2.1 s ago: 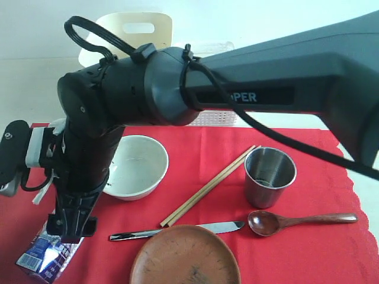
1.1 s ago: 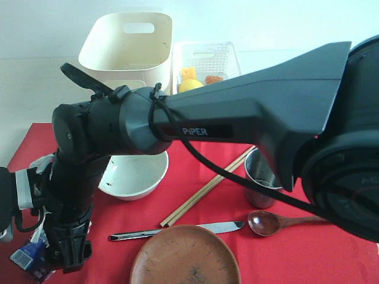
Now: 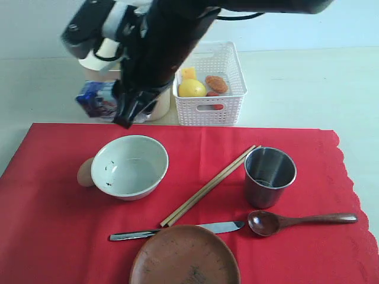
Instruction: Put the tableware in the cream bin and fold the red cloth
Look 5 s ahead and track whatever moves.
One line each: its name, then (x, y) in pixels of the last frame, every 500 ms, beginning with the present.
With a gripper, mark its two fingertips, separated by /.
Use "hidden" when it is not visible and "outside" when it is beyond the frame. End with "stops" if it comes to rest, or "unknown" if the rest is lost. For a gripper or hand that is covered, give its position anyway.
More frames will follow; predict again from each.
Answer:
blue and white milk carton: (109, 102) (199, 57) (205, 51) (205, 59) (211, 78) (211, 78) (211, 78) hidden hidden (211, 78) (211, 78)
robot's right gripper: (123, 111)/(138, 85) (203, 67)/(225, 54) (203, 63)/(225, 53) (201, 70)/(223, 64) (194, 69)/(230, 62) (208, 46)/(223, 42) (143, 91)/(143, 91) (71, 134)/(71, 134) (64, 170)/(78, 140) (81, 189)/(93, 156) (81, 188)/(93, 156)

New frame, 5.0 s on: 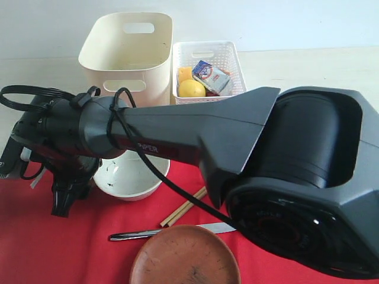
brown egg: hidden (67, 106) (115, 46) (179, 46) (223, 75) (215, 88) (211, 97) (204, 109) stops
robot's right gripper: (81, 188)/(93, 156) (34, 122)/(56, 87) (90, 42)/(118, 9) (180, 63)/(203, 40) (204, 79)/(228, 64) (197, 91)/(220, 77) (197, 90)/(220, 77) (202, 79)/(232, 65) (230, 57)/(231, 57) (250, 116)/(251, 116) (252, 125)/(253, 125)

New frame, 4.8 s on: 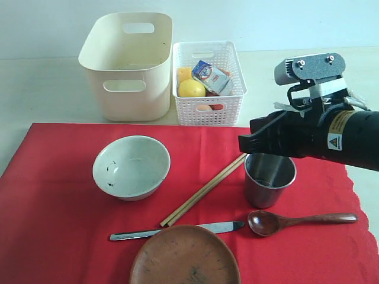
steel cup: (269, 177) (269, 177) (269, 177) (269, 177) (269, 177) (269, 177) (270, 177) (270, 176) (273, 169) (278, 127) (270, 88)
robot's right gripper: (251, 127)/(252, 127) (274, 114)/(274, 114) (318, 130)/(319, 130) (275, 132)/(306, 130) (270, 134)/(301, 131) (273, 144)/(305, 139) (282, 145)/(315, 140) (282, 160)/(307, 156) (287, 155)/(290, 154) (295, 113)/(298, 113) (289, 74)/(292, 74)

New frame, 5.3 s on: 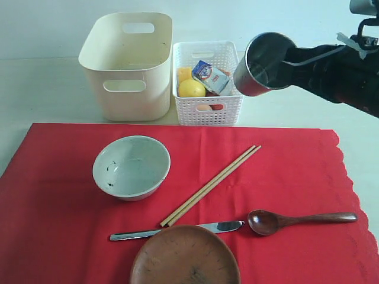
steel cup: (265, 64) (208, 49) (152, 33) (122, 63) (125, 73) stops
robot's right gripper: (288, 53)/(291, 53) (228, 39)/(231, 39) (167, 14)/(170, 14) (139, 42)/(163, 41) (218, 45)/(219, 45) (218, 101)/(218, 101) (170, 128)/(170, 128) (163, 151)/(163, 151) (156, 156)/(168, 149) (147, 153)/(174, 137) (149, 155)/(173, 143)

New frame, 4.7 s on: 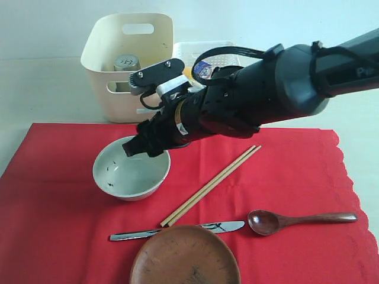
white bowl: (131, 167) (133, 162) (132, 156) (132, 156) (132, 156) (131, 156) (130, 144) (113, 79) (118, 27) (125, 64) (130, 84)
robot's right gripper: (142, 142)/(170, 128) (155, 150)/(164, 146) (154, 148)/(162, 145) (154, 148)/(162, 145) (154, 148)/(162, 145) (153, 148)/(161, 145) (153, 132)/(157, 130) (135, 62)/(140, 61) (142, 25)/(146, 26) (142, 37)/(160, 45) (138, 45)/(168, 50)

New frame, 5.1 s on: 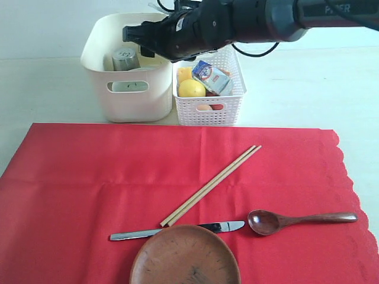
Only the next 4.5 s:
wooden spoon: (297, 221) (297, 221) (297, 221) (297, 221) (300, 225) (307, 234) (314, 243) (240, 155) (176, 82) (154, 38)
robot's right gripper: (141, 48)/(168, 51) (168, 60)/(169, 60) (208, 105)/(208, 105) (222, 191)/(222, 191) (273, 225)/(302, 201) (273, 240)/(296, 215) (286, 228)/(291, 222) (219, 138)/(224, 133) (156, 65)/(162, 59) outside

